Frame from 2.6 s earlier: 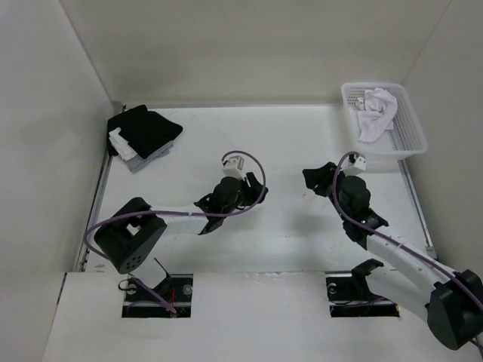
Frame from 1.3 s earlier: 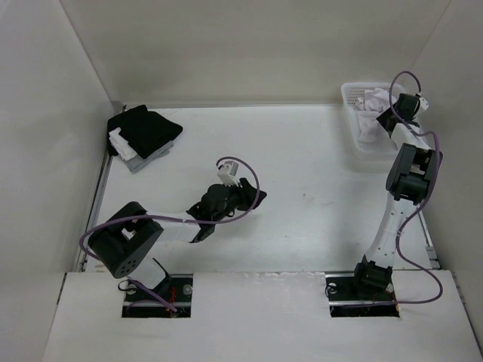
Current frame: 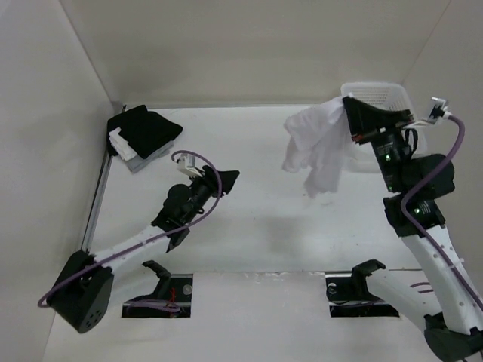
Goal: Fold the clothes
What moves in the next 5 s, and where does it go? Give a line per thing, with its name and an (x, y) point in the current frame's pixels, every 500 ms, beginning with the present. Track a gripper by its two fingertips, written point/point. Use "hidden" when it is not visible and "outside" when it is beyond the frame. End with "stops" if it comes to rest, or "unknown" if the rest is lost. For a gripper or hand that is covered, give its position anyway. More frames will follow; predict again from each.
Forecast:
white tank top: (318, 143) (277, 186) (262, 202) (262, 202) (261, 202) (253, 201) (263, 142) (260, 133) (242, 184) (241, 188) (239, 179)
robot's left gripper: (229, 171)/(236, 170) (204, 184)/(212, 181) (228, 214)/(235, 214) (236, 198)/(247, 200) (243, 191)/(250, 192) (225, 171)/(227, 170) (225, 123)/(226, 122) (223, 74)/(224, 73) (182, 174)/(184, 170) (190, 183)/(191, 181) (206, 192)/(208, 191)
robot's right gripper: (344, 98)/(344, 98) (278, 165)/(283, 167) (281, 208)/(282, 208) (254, 229)/(260, 229) (237, 224)/(243, 226) (237, 216)/(237, 216) (260, 152)/(260, 152) (299, 96)/(299, 96) (213, 226)/(213, 226) (235, 211)/(235, 211) (271, 210)/(271, 210)

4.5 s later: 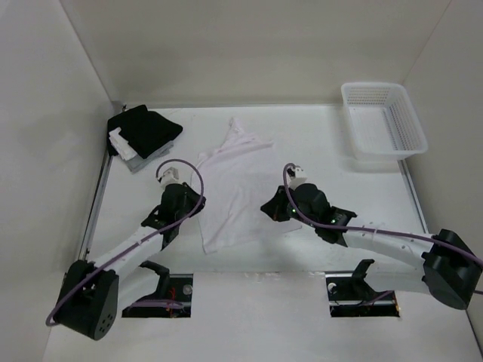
white tank top: (241, 189) (239, 179) (237, 179) (237, 179) (237, 179) (237, 179) (237, 179) (237, 176) (243, 177) (246, 169) (247, 99)
robot's left gripper: (201, 199)/(203, 197) (208, 174)/(210, 172) (191, 178)/(196, 175) (172, 212)/(179, 206) (178, 203)/(182, 200) (179, 203)/(181, 202) (184, 205)/(185, 204) (185, 202)/(186, 201) (149, 144)/(150, 143) (144, 111)/(145, 110) (159, 66)/(160, 64)
robot's right gripper: (260, 208)/(260, 208) (276, 211)/(276, 211) (275, 211)/(277, 211) (271, 214)/(273, 214) (270, 216)/(273, 216) (277, 220)/(285, 221) (274, 224)/(278, 226) (275, 223)/(275, 223) (319, 164)/(319, 164) (336, 108)/(336, 108) (318, 41)/(318, 41)

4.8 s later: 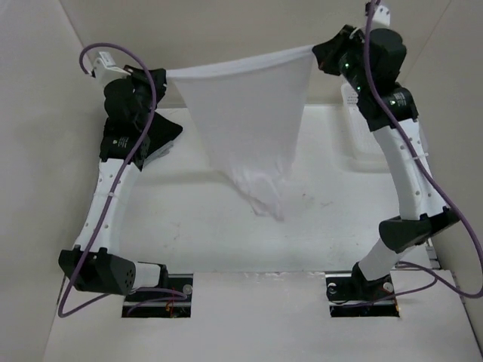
white tank top: (248, 119) (245, 77) (240, 136) (241, 114) (241, 135) (241, 163) (239, 185) (242, 165) (243, 152) stops
robot's left gripper: (162, 71)/(163, 69) (116, 50)/(117, 49) (130, 48)/(131, 47) (157, 61)/(158, 59) (152, 81)/(153, 80) (175, 196)/(176, 195) (177, 194)/(178, 193) (186, 113)/(189, 109) (187, 164)/(192, 158) (191, 181)/(196, 174) (193, 176)/(196, 172)
robot's right gripper: (315, 47)/(315, 47) (367, 48)/(367, 48) (337, 44)/(337, 44) (306, 44)/(306, 44) (324, 76)/(324, 76) (291, 222)/(291, 222) (293, 213)/(293, 213) (291, 110)/(292, 111) (288, 167)/(288, 167) (283, 183)/(289, 186) (286, 180)/(291, 184)

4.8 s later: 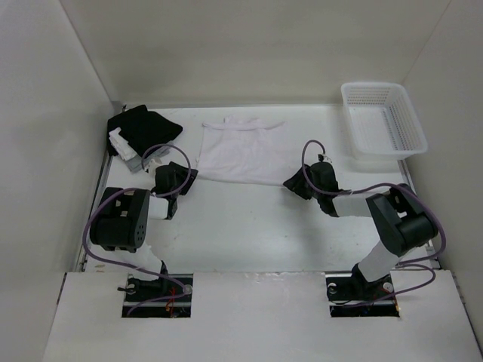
white tank top: (243, 152) (244, 154) (244, 156) (244, 160) (244, 169) (244, 179) (244, 189) (244, 198) (244, 202) (246, 202) (251, 201)
robot's left gripper: (191, 178)/(196, 171) (194, 175)/(196, 172) (195, 174)/(196, 172) (191, 171)/(192, 170) (168, 164)/(169, 163) (188, 165)/(188, 163) (186, 166)/(187, 165) (185, 197)/(186, 196) (181, 205)/(183, 202) (194, 193)/(196, 190) (208, 192)/(211, 189)
robot's right gripper: (285, 183)/(290, 187) (287, 179)/(290, 182) (285, 179)/(287, 181) (290, 181)/(290, 181) (304, 188)/(304, 188) (289, 159)/(289, 159) (295, 165)/(295, 165) (297, 206)/(297, 206) (296, 206)/(304, 210) (287, 201)/(287, 201) (299, 183)/(299, 183)

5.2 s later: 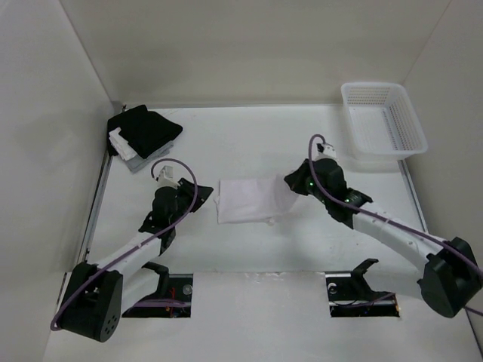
white tank top: (255, 200) (241, 202) (239, 204) (239, 204) (239, 204) (240, 203) (241, 201) stops
robot's left gripper: (208, 190)/(211, 188) (195, 181)/(197, 178) (206, 186)/(209, 183) (219, 193)/(222, 190) (207, 196)/(213, 191) (214, 192)/(215, 191) (215, 176)/(216, 176) (210, 176)/(213, 173) (216, 198)/(224, 194) (220, 204)/(222, 203) (218, 212)/(219, 211)
robot's right gripper: (285, 178)/(285, 178) (227, 194)/(227, 194) (236, 198)/(236, 198) (249, 206)/(249, 206) (254, 212)/(254, 212) (255, 211)/(255, 211) (256, 211)/(256, 211) (254, 209)/(257, 209) (253, 197)/(253, 197) (256, 192)/(256, 192) (255, 189)/(255, 189)

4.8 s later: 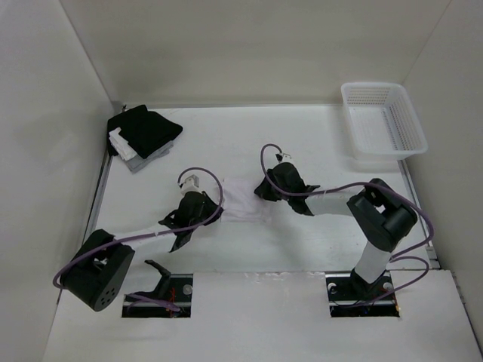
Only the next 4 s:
robot's left gripper: (220, 209)/(222, 208) (217, 209)/(218, 208) (216, 212)/(221, 209) (217, 203)/(222, 201) (221, 202)/(225, 201) (223, 202)/(224, 202) (217, 216)/(218, 216) (220, 198)/(223, 197) (224, 194)/(226, 193)
robot's right gripper: (256, 191)/(256, 191) (255, 189)/(255, 189) (255, 187)/(255, 187) (255, 189)/(255, 189) (255, 188)/(255, 188) (256, 189)/(256, 189) (258, 189)/(258, 189) (260, 188)/(260, 188) (261, 211)/(261, 211)

